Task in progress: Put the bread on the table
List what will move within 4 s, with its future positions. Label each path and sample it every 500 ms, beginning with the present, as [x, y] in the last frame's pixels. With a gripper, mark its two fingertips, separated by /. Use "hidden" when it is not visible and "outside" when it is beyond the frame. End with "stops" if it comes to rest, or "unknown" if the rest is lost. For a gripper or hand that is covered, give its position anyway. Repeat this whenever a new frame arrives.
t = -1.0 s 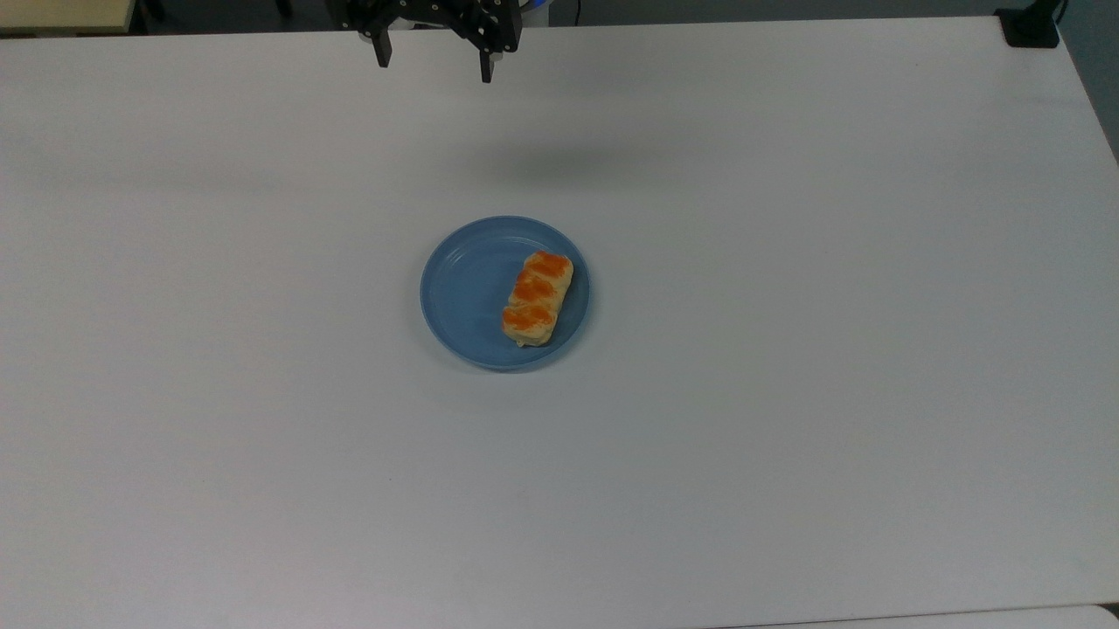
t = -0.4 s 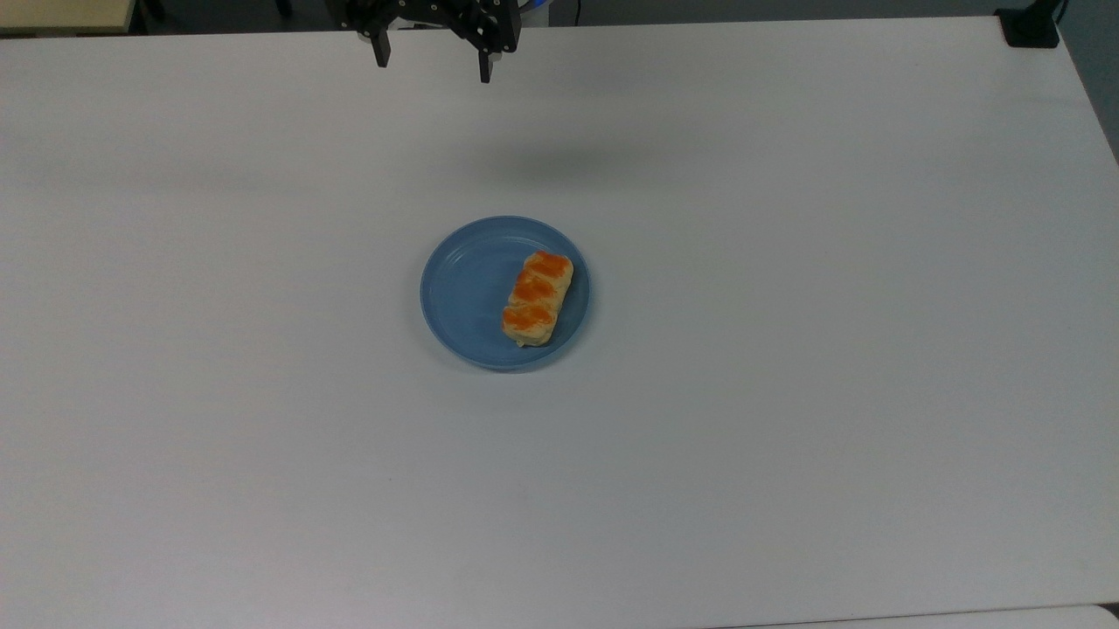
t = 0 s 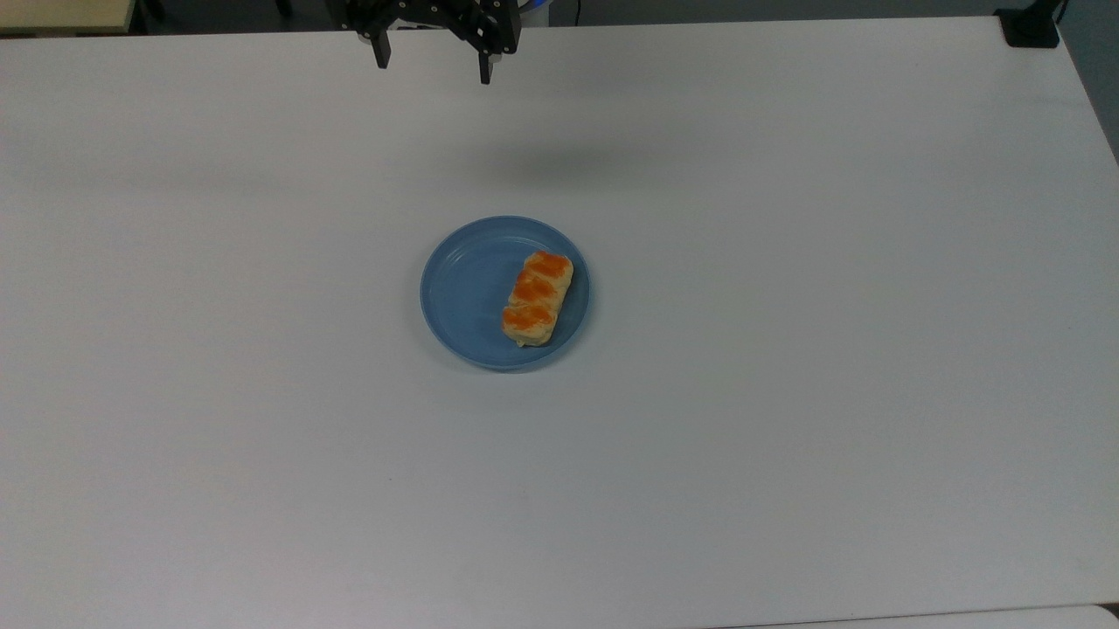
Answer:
golden bread roll: [539, 299] [539, 299] [539, 299] [538, 300] [556, 292] [601, 269] [705, 264] [680, 278] [680, 278]
gripper: [390, 61]/[483, 76] [394, 106]/[485, 121] [441, 225]/[520, 241] [503, 284]/[573, 308] [523, 305]/[540, 311] [584, 272]/[603, 276] [696, 263]/[723, 266] [662, 269]/[737, 277] [482, 146]/[571, 171]

